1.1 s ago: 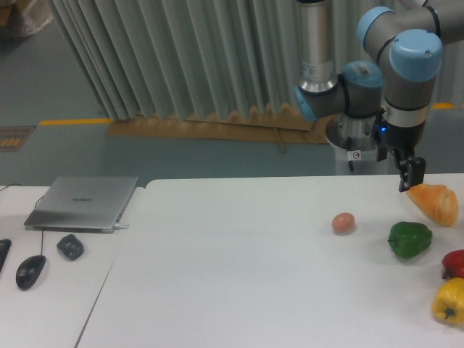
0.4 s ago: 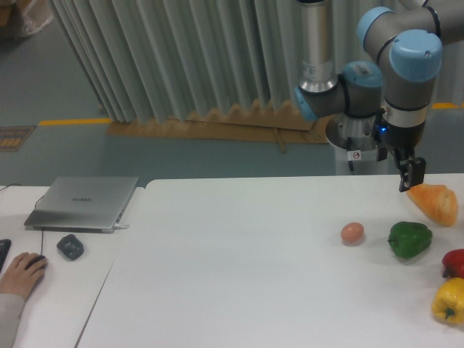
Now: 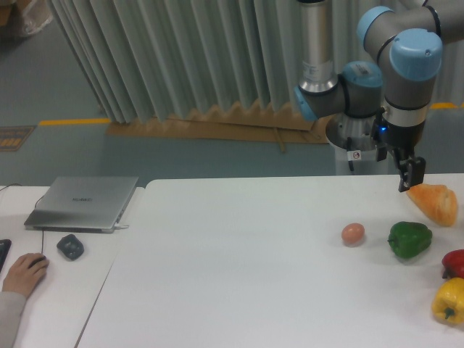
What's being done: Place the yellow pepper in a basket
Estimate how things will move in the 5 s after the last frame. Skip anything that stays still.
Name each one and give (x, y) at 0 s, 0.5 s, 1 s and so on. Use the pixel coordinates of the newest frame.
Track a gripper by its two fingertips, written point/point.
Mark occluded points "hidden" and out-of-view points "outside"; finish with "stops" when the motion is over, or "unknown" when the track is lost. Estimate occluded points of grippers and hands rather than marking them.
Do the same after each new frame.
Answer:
brown egg: (353, 233) (348, 229) (345, 225) (346, 226) stops
gripper: (405, 188)/(383, 161) (403, 189)/(381, 161) (408, 192)/(386, 166) (407, 193)/(385, 166) (433, 204)/(406, 178) (441, 212)/(413, 186) (437, 213)/(410, 187) (435, 212)/(408, 186) outside/(433, 200) outside/(438, 227) outside/(438, 254)

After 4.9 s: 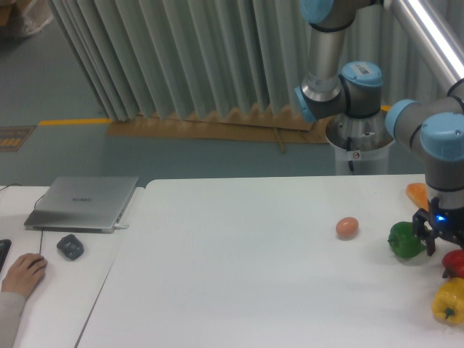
yellow pepper: (451, 301) (451, 301) (451, 301) (453, 303) (449, 299) (437, 274) (423, 239) hidden hidden hidden hidden
gripper: outside/(435, 247) outside/(440, 272) outside/(449, 281) outside/(449, 285) outside/(455, 293) (459, 275)/(439, 265) (443, 238)/(426, 226) outside outside outside outside

